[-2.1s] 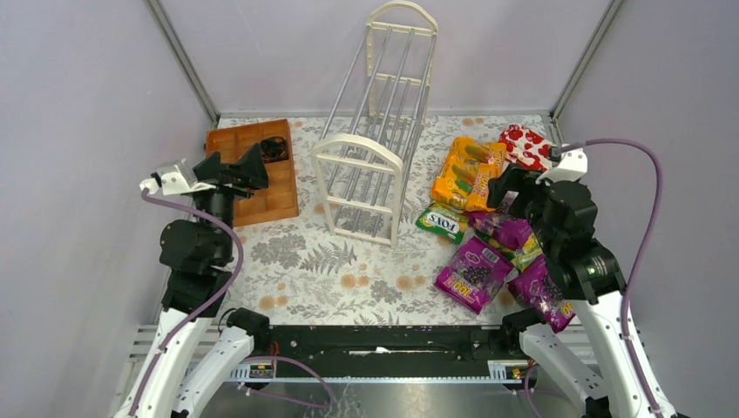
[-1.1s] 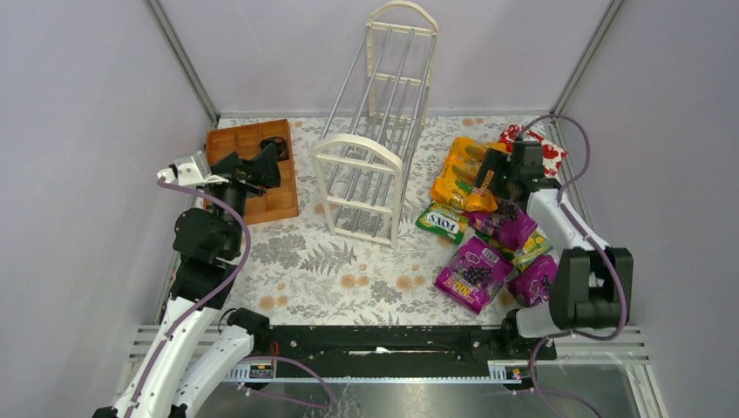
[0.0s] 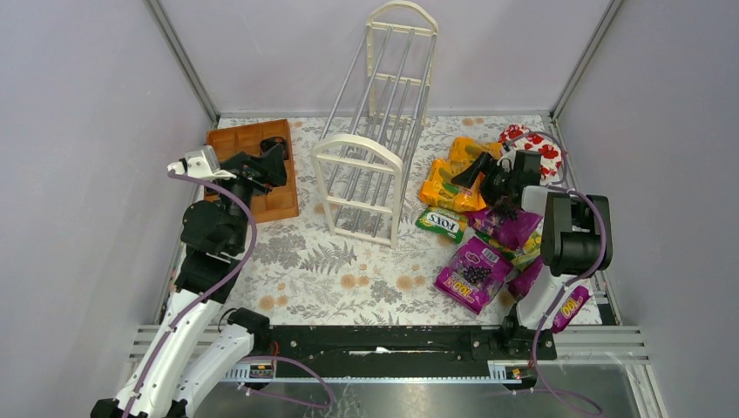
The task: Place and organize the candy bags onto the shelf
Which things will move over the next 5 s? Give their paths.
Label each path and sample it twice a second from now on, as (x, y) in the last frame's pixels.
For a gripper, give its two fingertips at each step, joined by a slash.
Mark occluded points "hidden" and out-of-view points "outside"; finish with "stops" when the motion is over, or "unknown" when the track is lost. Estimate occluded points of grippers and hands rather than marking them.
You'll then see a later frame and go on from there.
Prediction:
orange candy bag: (453, 186) (453, 185) (447, 170) (441, 140) (420, 127) (404, 120) (394, 121) stops
robot's left gripper: (244, 151)/(279, 143) (245, 151)/(279, 144) (245, 151)/(279, 143) (250, 151)/(284, 143) (255, 151)/(288, 143) (260, 151)/(292, 144) (260, 151)/(292, 144) (268, 151)/(299, 146) (276, 151)/(306, 147) (290, 153)/(318, 150) (278, 150)/(307, 147)
robot's right gripper: (453, 181)/(468, 192) (457, 181)/(464, 188) (454, 161)/(457, 169) (447, 133)/(447, 142) (423, 117)/(424, 124) (405, 117)/(407, 123) (396, 116)/(399, 125) (403, 116)/(412, 131) (412, 128)/(423, 143) (405, 160)/(413, 170) (397, 183)/(398, 184)

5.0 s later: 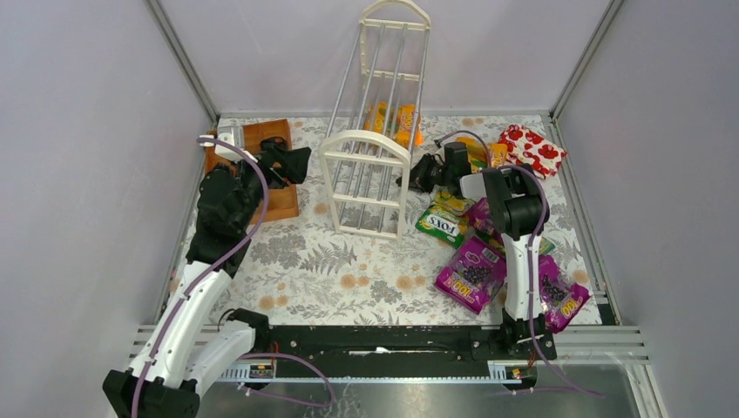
white wire shelf: (375, 128) (367, 145) (360, 153) stops
orange candy bag: (393, 125) (387, 140) (382, 147) stops
orange candy bag: (477, 161) (477, 161) (476, 161) (473, 162) (473, 162) (472, 162) (462, 159) (457, 159) (456, 160) (459, 164) (459, 169)
robot's left gripper: (277, 150)/(307, 147) (272, 151)/(303, 146) (263, 150)/(294, 144) (260, 153)/(292, 145) (259, 153)/(291, 143) (255, 155)/(285, 142) (258, 155)/(287, 142) (259, 155)/(289, 143) (261, 154)/(291, 142) (262, 152)/(293, 143) (266, 153)/(297, 144)
robot's right gripper: (397, 183)/(398, 184) (394, 198)/(395, 199) (385, 200)/(404, 209) (460, 175)/(489, 185) (495, 145)/(518, 163) (480, 153)/(498, 168) (471, 152)/(482, 166) (471, 152)/(476, 159) (470, 153)/(471, 159) (471, 155)/(472, 159) (477, 159)/(485, 179)

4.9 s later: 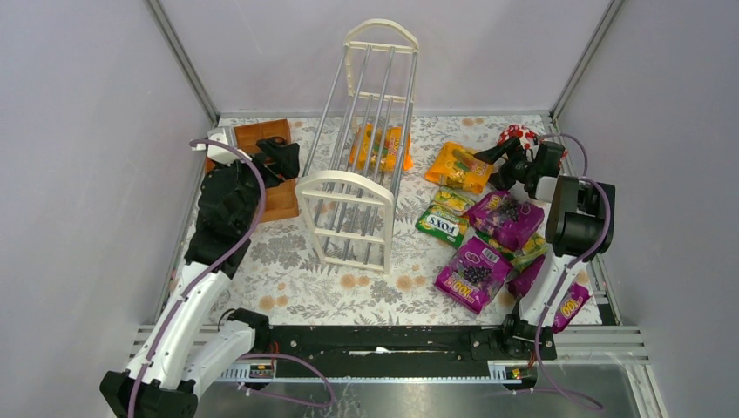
orange candy bag: (460, 169) (458, 170) (446, 163) (450, 164) (456, 164) (453, 165) (420, 183) (391, 187) (366, 185) stops
robot's right gripper: (475, 156)/(483, 175) (470, 165)/(481, 186) (453, 166)/(460, 177) (456, 164)/(458, 171) (468, 164)/(468, 169) (466, 165)/(465, 168) (426, 182)/(426, 184) (395, 185)/(395, 187) (373, 179)/(374, 181) (374, 181)/(375, 183) (379, 184)/(384, 192)

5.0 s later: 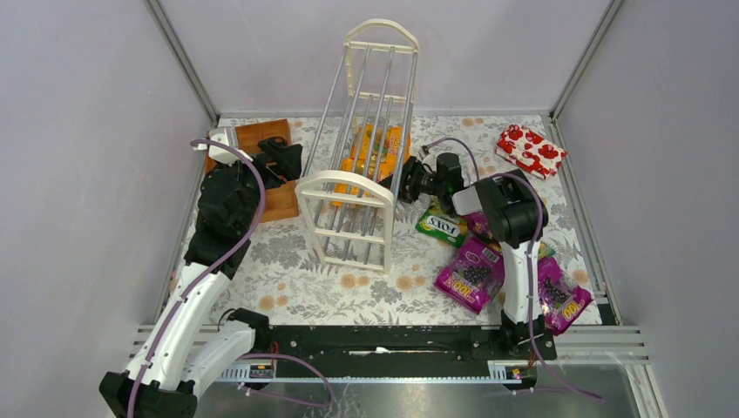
green Fox's candy bag: (446, 217) (446, 217) (446, 217) (446, 217) (446, 215) (448, 214) (453, 211) (477, 208) (473, 215) (461, 217) (440, 216)
robot's right gripper: (379, 184)/(384, 192) (409, 191)/(433, 194) (434, 234)/(463, 219) (439, 250)/(453, 222) (442, 243)/(453, 219) (450, 232)/(452, 228) (457, 217)/(457, 217) (482, 207)/(482, 207) (488, 229)/(488, 229) (473, 226)/(474, 227) (446, 214)/(467, 228)

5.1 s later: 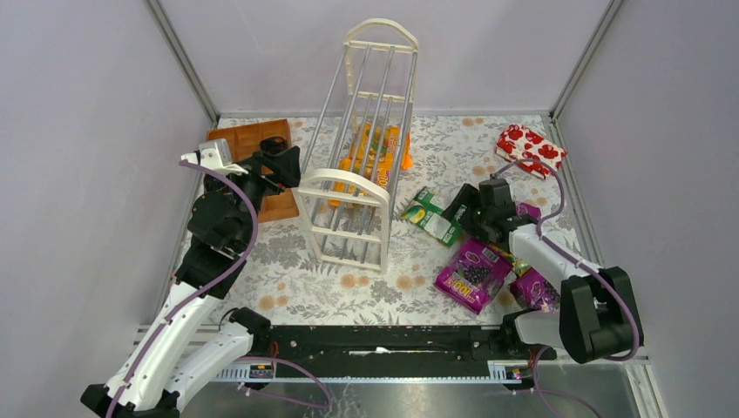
green Fox's candy bag: (433, 216) (432, 215) (422, 206) (423, 206) (417, 202) (434, 192) (443, 164) (452, 108) (441, 101) (391, 107) (382, 102)
purple grape candy bag: (510, 229) (510, 230) (510, 228) (510, 224) (510, 222) (509, 219) (506, 210) stops
robot's right gripper: (444, 214)/(467, 229) (438, 212)/(460, 229) (432, 200)/(447, 216) (435, 194)/(451, 209) (423, 199)/(425, 201) (439, 185)/(440, 187) (447, 158)/(449, 160) (461, 96)/(462, 98) (449, 95)/(450, 97) (401, 100)/(401, 103) (388, 94)/(389, 97)

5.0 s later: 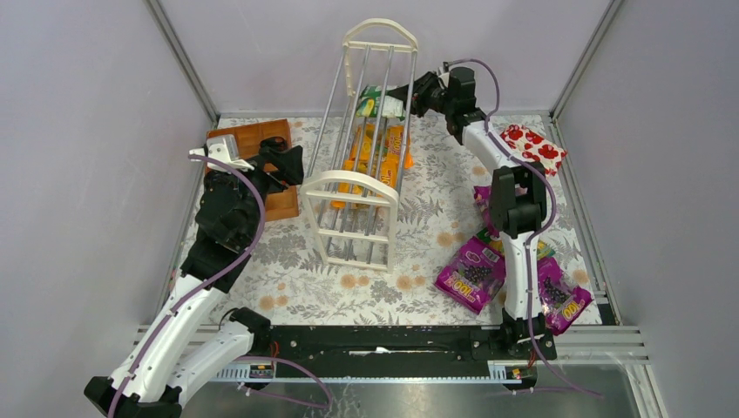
purple grape candy bag: (506, 208) (506, 208) (506, 208) (506, 208) (506, 208) (506, 208) (502, 205) (495, 198) (462, 189) stops
robot's right gripper: (388, 94)/(389, 98) (386, 101)/(389, 107) (403, 97)/(413, 108) (445, 165)/(470, 174) (476, 212)/(508, 224) (495, 209)/(511, 235) (511, 202)/(522, 231) (500, 198)/(513, 217) (465, 191)/(486, 201) (471, 193)/(484, 215) (460, 190)/(464, 208)

